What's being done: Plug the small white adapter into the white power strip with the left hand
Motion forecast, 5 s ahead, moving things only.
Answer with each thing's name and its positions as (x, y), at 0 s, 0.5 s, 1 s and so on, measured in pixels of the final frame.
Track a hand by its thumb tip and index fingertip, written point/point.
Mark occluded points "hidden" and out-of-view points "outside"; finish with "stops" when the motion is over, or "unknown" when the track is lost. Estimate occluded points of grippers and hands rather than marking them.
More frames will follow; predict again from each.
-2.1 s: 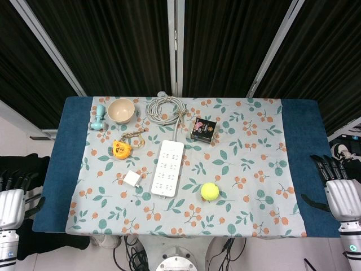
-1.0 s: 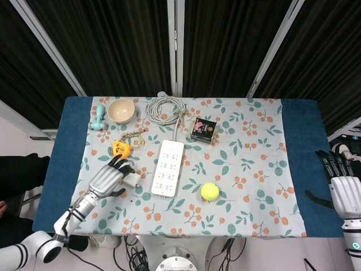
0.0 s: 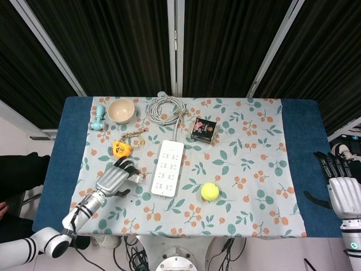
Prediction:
small white adapter: (135, 178) (134, 177) (135, 177) (133, 178) (117, 182) (114, 186) (116, 187) (116, 187) (116, 187) (119, 185) (135, 176)
left robot hand: (130, 190)/(139, 173) (132, 185)/(139, 170) (132, 181)/(135, 171) (131, 182)/(133, 172) (112, 185)/(117, 176) (110, 190)/(116, 179) (113, 192)/(119, 177) (115, 192)/(120, 175) (116, 193)/(120, 180) (119, 190)/(121, 179) (134, 180)/(137, 171)
right robot hand: (304, 191)/(314, 152) (306, 193)/(317, 154) (307, 193)/(318, 154) (308, 194)/(319, 155) (308, 194)/(320, 156) (309, 195)/(321, 156) (311, 194)/(322, 155) (311, 192)/(323, 153) (311, 192)/(322, 153) stops

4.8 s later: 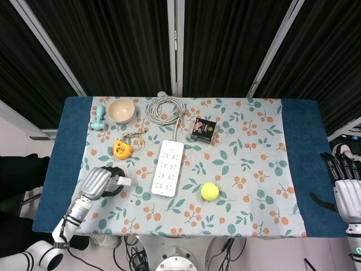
small white adapter: (122, 181) (148, 169) (154, 167) (156, 169) stops
left robot hand: (122, 186)/(124, 176) (147, 174)/(152, 165) (154, 173)/(161, 163) (157, 175)/(162, 165) (157, 176)/(162, 166) (157, 176)/(162, 166) (156, 177)/(161, 166) (156, 177)/(161, 167) (156, 178)/(162, 167) stops

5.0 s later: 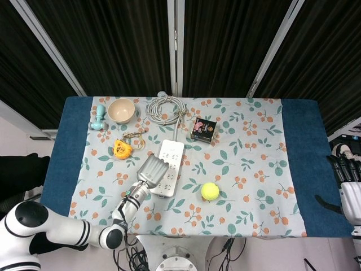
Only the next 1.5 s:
left robot hand: (157, 178)/(164, 168) (160, 178)/(170, 158) (108, 167)/(109, 141) (77, 160)/(72, 131)

